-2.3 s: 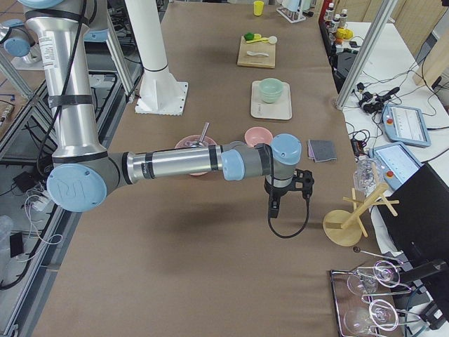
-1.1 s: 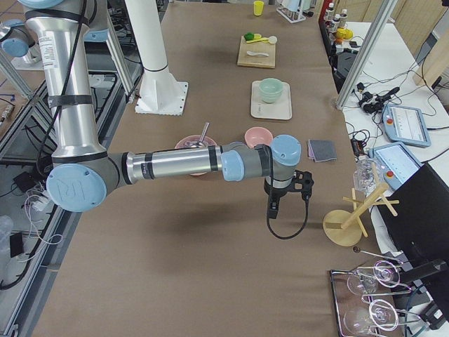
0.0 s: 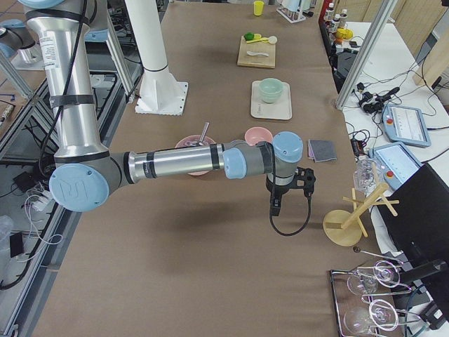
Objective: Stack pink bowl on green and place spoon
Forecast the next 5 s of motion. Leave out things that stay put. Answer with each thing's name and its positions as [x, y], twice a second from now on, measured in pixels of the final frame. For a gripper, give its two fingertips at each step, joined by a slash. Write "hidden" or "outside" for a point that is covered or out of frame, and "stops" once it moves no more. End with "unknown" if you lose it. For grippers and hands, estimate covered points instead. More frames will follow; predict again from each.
small pink bowl: [259, 138] [259, 138] [259, 138] [259, 138] [259, 139] [259, 140] [259, 140] [259, 139] [259, 138] [265, 130] [272, 120]
robot's left gripper: outside outside outside outside/[257, 0] outside/[258, 0] outside/[260, 4] [267, 11]/[266, 16] [270, 20]/[269, 25] [269, 28]/[269, 33] [269, 36]/[269, 42] [266, 47]/[267, 54]
robot's right gripper: [275, 190]/[273, 212] [275, 189]/[274, 211] [275, 188]/[274, 210] [276, 176]/[276, 198] [273, 142]/[272, 160] [265, 135]/[264, 152] [261, 138]/[260, 154] [258, 144]/[257, 155] [257, 149]/[257, 149] [262, 141]/[262, 142] [271, 128]/[270, 129]

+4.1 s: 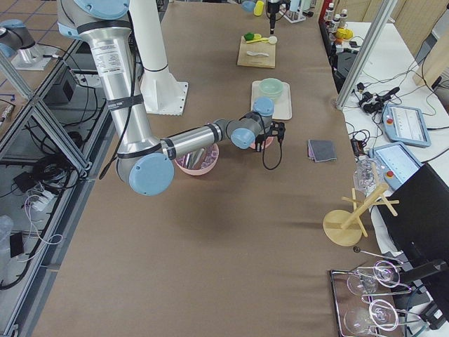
small pink bowl: [260, 138] [267, 128] [273, 118] [279, 109] [280, 107] [280, 105] [281, 103] [280, 98] [279, 89] [278, 81] [275, 79]
white spoon: [257, 54] [257, 54] [257, 54] [257, 54] [257, 54] [257, 54] [256, 53] [256, 50] [258, 46] [260, 42] [261, 39]
robot's left gripper: [269, 30]/[269, 35] [269, 39]/[269, 45] [266, 48]/[266, 55] [263, 50]/[264, 56] [260, 53]/[260, 57] [258, 54]/[259, 58] [257, 55]/[257, 56] [256, 50]/[256, 51] [259, 41]/[259, 42] stops
robot's right gripper: [258, 148]/[258, 149] [265, 138]/[265, 138] [272, 126]/[272, 127] [275, 119]/[275, 120] [276, 116]/[276, 117] [277, 113]/[277, 114] [277, 112]/[277, 113] [278, 106]/[277, 107] [282, 92]/[282, 92] [278, 86]/[278, 86] [273, 86]/[273, 86]

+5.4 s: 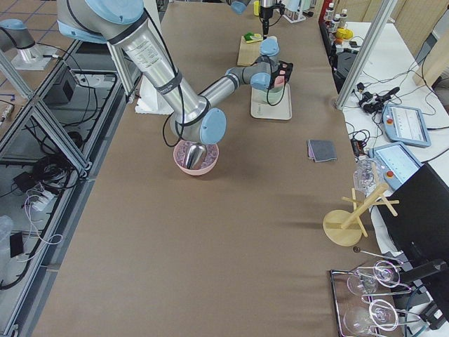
white spoon: [261, 39] [262, 39] [263, 39] [265, 41] [273, 52] [277, 62] [276, 70] [276, 76] [276, 81] stops
robot's left gripper: [262, 40]/[262, 41] [262, 41]/[263, 42] [263, 41]/[263, 42] [267, 41]/[267, 42] [278, 49]/[278, 50] [281, 66]/[281, 67] [279, 72]/[279, 73] [280, 70]/[279, 73] [279, 55]/[278, 60] [279, 20]/[277, 27] [265, 3]/[263, 10]
robot's right gripper: [272, 86]/[272, 87] [272, 86]/[271, 89] [273, 81]/[270, 92] [278, 77]/[273, 92] [284, 92]/[281, 109] [291, 107]/[289, 125] [293, 120]/[292, 139] [293, 132]/[292, 151] [294, 171]/[296, 192] [284, 214]/[289, 237] [278, 214]/[281, 238]

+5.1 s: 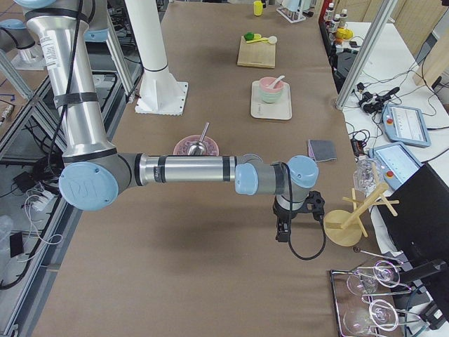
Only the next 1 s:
robot's left gripper: [262, 1]/[261, 8] outside outside
robot's right gripper: [276, 214]/[279, 238] [265, 212]/[265, 236] [254, 212]/[252, 237]

